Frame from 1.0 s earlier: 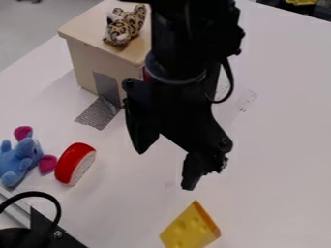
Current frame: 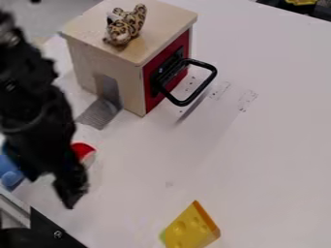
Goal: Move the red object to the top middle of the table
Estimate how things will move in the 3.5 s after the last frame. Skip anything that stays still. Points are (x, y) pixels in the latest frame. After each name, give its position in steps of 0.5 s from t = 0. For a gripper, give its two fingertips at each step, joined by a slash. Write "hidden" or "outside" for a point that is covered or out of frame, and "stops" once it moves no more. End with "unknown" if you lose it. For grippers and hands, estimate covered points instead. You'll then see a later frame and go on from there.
red and white toy sushi: (76, 164) (76, 164) (71, 161) (111, 137) (154, 116) (201, 102) (249, 87) (265, 77)
blue plush mouse: (22, 157) (21, 157) (20, 147) (20, 158) (21, 165) stops
black robot gripper: (32, 180)/(69, 208) (35, 165)/(62, 188) (54, 154)/(80, 179) (99, 129)/(126, 153) (145, 109)/(172, 131) (192, 98)/(217, 114) (239, 86)/(262, 98) (256, 76)/(278, 87)

